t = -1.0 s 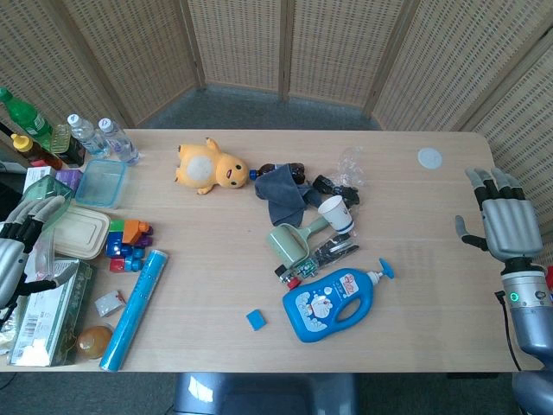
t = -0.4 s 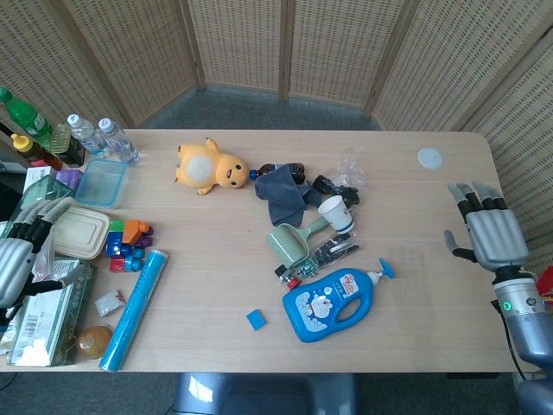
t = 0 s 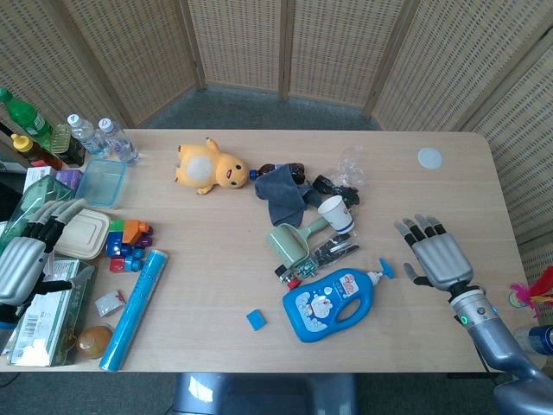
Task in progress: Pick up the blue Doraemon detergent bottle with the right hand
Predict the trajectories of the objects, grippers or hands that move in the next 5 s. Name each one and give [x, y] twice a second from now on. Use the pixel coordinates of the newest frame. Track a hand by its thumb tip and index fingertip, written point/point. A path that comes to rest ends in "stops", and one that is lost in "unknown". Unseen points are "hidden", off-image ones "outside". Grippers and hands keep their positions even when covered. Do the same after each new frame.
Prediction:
blue Doraemon detergent bottle: [333, 303] [333, 303] [333, 303] [333, 303] [332, 304] [332, 306] [330, 300] [335, 289] [342, 259] [357, 245] [366, 225]
pale green lint roller: [293, 242] [293, 242] [293, 242] [293, 242] [293, 242] [293, 242] [291, 235] [290, 233] stops
red push-button switch: [288, 277] [288, 277] [288, 277] [288, 277] [288, 277] [288, 277] [283, 268] [282, 265] stops
right robot hand: [406, 265]/[396, 223] [390, 284]/[376, 247] [388, 288]/[374, 252] [387, 291]/[372, 259] [385, 292]/[373, 267] [384, 292]/[373, 275] [384, 290]/[375, 273] [391, 272]/[385, 257] [402, 251]/[397, 236] [411, 235]/[407, 221] [419, 217]/[415, 201]

